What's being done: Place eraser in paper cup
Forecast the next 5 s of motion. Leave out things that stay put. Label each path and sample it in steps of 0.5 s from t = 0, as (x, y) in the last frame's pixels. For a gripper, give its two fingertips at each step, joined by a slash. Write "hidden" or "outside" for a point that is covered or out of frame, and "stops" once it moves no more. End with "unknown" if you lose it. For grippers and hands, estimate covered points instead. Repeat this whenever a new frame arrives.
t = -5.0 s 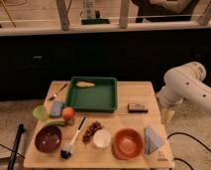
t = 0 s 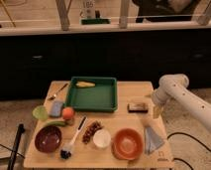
black eraser with light label: (138, 108) (138, 108) (138, 108) (137, 109) (137, 109) (136, 110) (136, 111) (135, 111) (135, 112) (134, 113) (134, 113)
robot's right gripper: (154, 118)/(146, 99) (153, 118)/(146, 99) (147, 117)/(139, 98) (143, 117)/(136, 99) (141, 116)/(135, 104) (139, 109)/(138, 107) (140, 106)/(140, 105) (140, 104)/(140, 103) (138, 107)/(137, 106) (135, 110)/(135, 109) (132, 113)/(132, 112)

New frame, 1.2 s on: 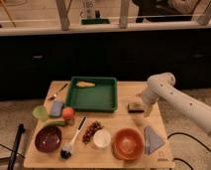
black eraser with light label: (138, 108) (137, 109) (137, 110) (136, 110) (136, 111) (135, 112) (134, 112) (134, 113) (132, 115) (128, 117) (124, 120)
robot's right gripper: (145, 116)/(137, 98) (142, 117)/(135, 100) (139, 114)/(136, 106) (139, 108)/(139, 107) (140, 105)/(140, 104) (139, 106)/(138, 105) (137, 109)/(136, 108) (134, 111)/(133, 110) (130, 114)/(129, 113) (128, 118)/(127, 117) (124, 121)/(123, 120)

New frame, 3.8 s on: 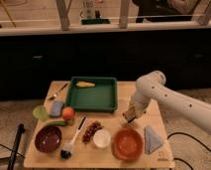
black eraser with light label: (134, 113) (130, 116) (126, 119) (122, 122) (118, 125) (114, 128) (110, 131) (106, 134) (102, 137) (101, 138) (102, 139)
robot's right gripper: (132, 113)/(132, 112) (129, 116)/(128, 115) (124, 120)/(123, 119) (121, 124)/(120, 122) (115, 127)/(114, 126) (111, 130)/(110, 129) (106, 135)/(105, 134) (103, 135)/(102, 134) (101, 135)/(99, 134) (101, 136)/(99, 136) (102, 137)/(98, 135)

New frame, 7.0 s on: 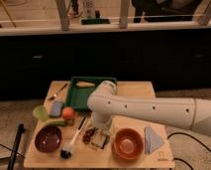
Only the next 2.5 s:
robot's right gripper: (112, 140)/(87, 132) (113, 140)/(88, 132) (113, 138)/(88, 130) (113, 136)/(88, 128) stops

